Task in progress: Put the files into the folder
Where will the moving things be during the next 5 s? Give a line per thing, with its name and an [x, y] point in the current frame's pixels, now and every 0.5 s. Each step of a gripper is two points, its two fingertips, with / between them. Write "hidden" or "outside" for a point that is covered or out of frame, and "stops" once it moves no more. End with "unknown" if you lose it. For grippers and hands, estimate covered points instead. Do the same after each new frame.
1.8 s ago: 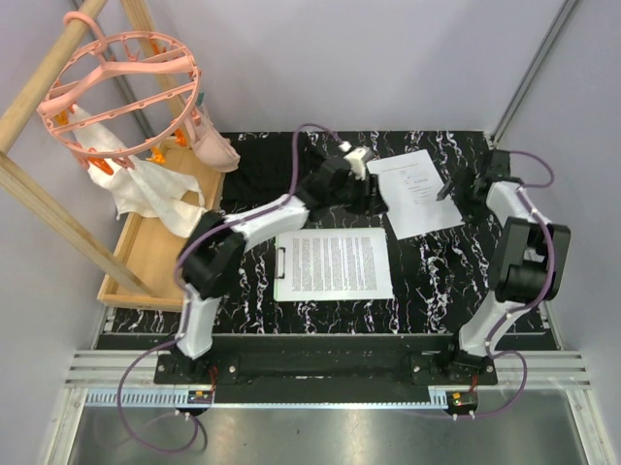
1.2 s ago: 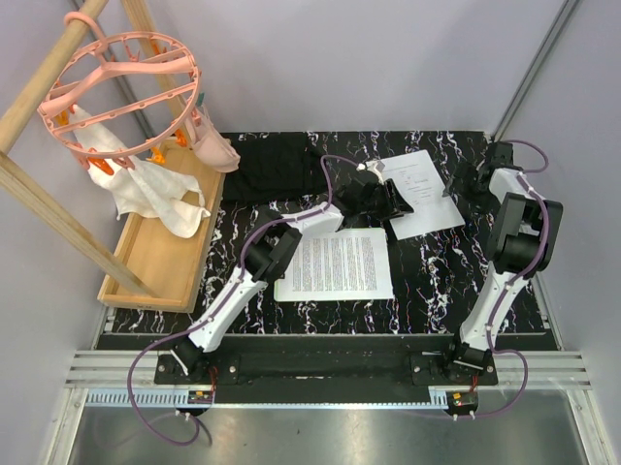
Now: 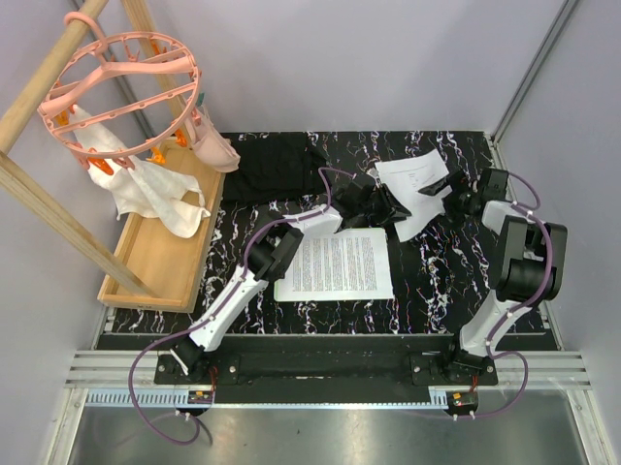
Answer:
white printed paper sheet: [413, 193] [413, 194] [418, 194] [385, 198] [331, 231] [330, 273] [346, 263] [341, 262] stops
robot's left gripper: [405, 217]/[409, 213] [405, 219]/[411, 214] [393, 220]/[409, 214] [296, 207]/[317, 208] [253, 247]/[276, 244] [262, 248]/[285, 245] [269, 254]/[286, 252] [268, 259]/[285, 258] [273, 258]/[285, 258] stops
robot's right gripper: [421, 192]/[433, 215] [429, 190]/[435, 205] [441, 200]/[441, 200] [390, 162]/[390, 162] [332, 211]/[332, 211] [370, 260]/[370, 260] [379, 245]/[379, 245] [373, 242]/[373, 242] [371, 242]/[371, 242] [371, 242]/[371, 242] [368, 241]/[382, 242]

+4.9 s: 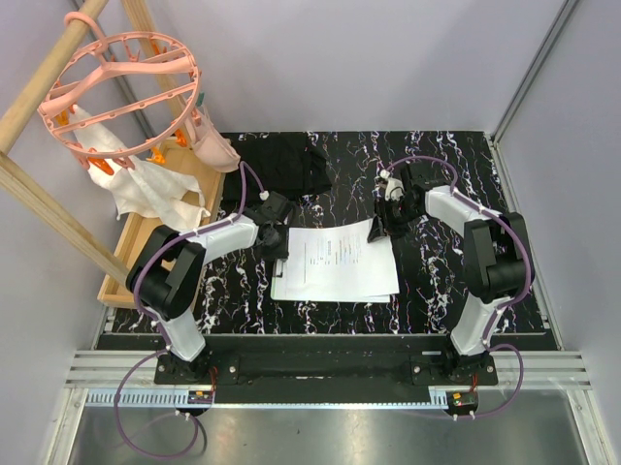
white printed paper sheet: [341, 262] [342, 264] [341, 266] [348, 259] [352, 257] [357, 257] [359, 255] [361, 253] [361, 255] [360, 258] [358, 261]
light green clipboard folder: [331, 265] [331, 265] [331, 266] [339, 262] [344, 261] [349, 261] stops
robot's left gripper: [276, 259]/[284, 259] [276, 259]/[285, 259] [278, 259]/[284, 259] [284, 258]/[290, 257] [288, 257]/[294, 256] [293, 257]/[298, 255] stops
robot's right gripper: [369, 241]/[377, 241] [371, 248]/[394, 250] [372, 245]/[396, 248] [367, 243]/[389, 245] [321, 251]/[339, 252] [320, 254]/[339, 256] [305, 254]/[324, 257] [345, 230]/[373, 233] [388, 248]/[418, 250] [386, 255]/[415, 258] [386, 257]/[414, 261]

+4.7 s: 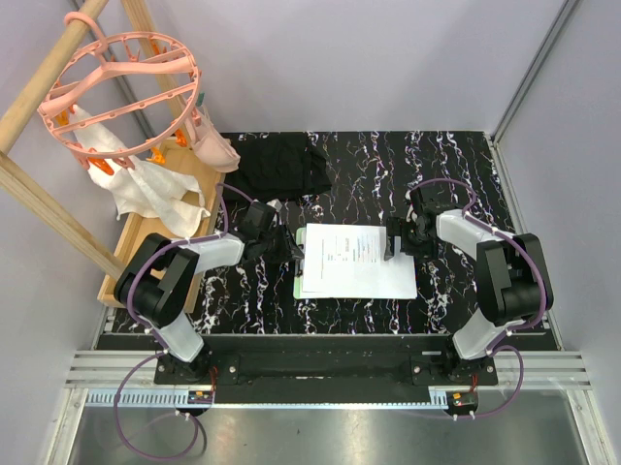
robot's right gripper: [386, 258]/[415, 261] [383, 256]/[411, 259] [378, 255]/[406, 257] [386, 231]/[416, 232] [351, 223]/[379, 223] [311, 250]/[317, 251] [309, 260]/[313, 261] [305, 259]/[308, 260] [302, 248]/[311, 251] [314, 231]/[340, 233] [394, 226]/[423, 236]

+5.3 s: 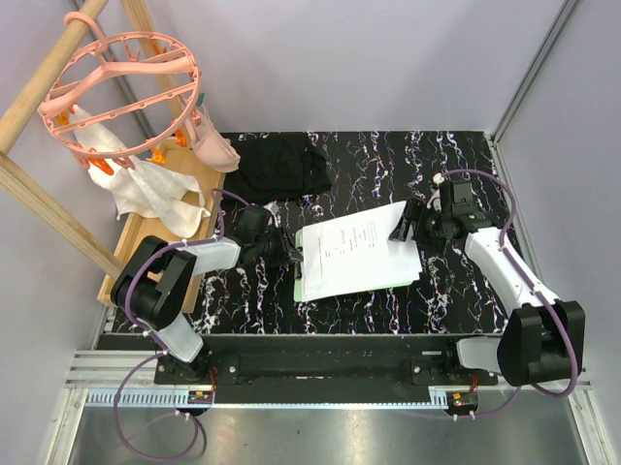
white printed paper sheet: [360, 251] [360, 258] [359, 260] [357, 260] [354, 258] [349, 256] [347, 256] [343, 257] stops
light green clipboard folder: [354, 259] [353, 263] [352, 264] [349, 264] [346, 263] [345, 261] [343, 261] [339, 261] stops
robot's left gripper: [296, 260]/[301, 258] [297, 260]/[302, 258] [296, 259]/[301, 257] [293, 260]/[298, 258] [290, 259]/[295, 257] [289, 259]/[293, 257] [286, 259]/[291, 257] stops
robot's right gripper: [391, 238]/[414, 246] [394, 257]/[406, 261] [392, 257]/[405, 262] [388, 260]/[401, 264] [387, 256]/[397, 258] [378, 256]/[396, 258] [379, 254]/[393, 255] [374, 257]/[391, 257] [369, 258]/[389, 257] [361, 256]/[388, 255] [359, 256]/[388, 255]

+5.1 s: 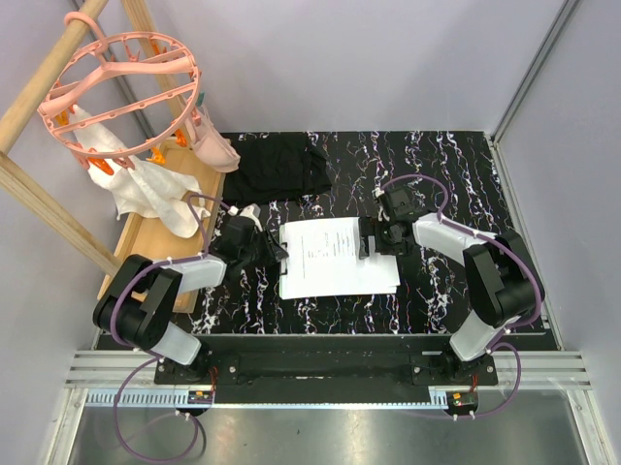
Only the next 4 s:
robot's left gripper: [283, 256]/[288, 254] [282, 257]/[288, 256] [283, 256]/[287, 254] [286, 254]/[291, 252] [282, 258]/[287, 256] [283, 258]/[288, 256] [278, 260]/[301, 254] [266, 254]/[292, 249] [271, 215]/[295, 218]
robot's right gripper: [360, 256]/[388, 256] [358, 257]/[387, 257] [359, 255]/[387, 256] [361, 252]/[388, 254] [358, 250]/[384, 252] [361, 252]/[386, 257] [356, 249]/[378, 255] [383, 248]/[412, 255] [404, 205]/[438, 212]

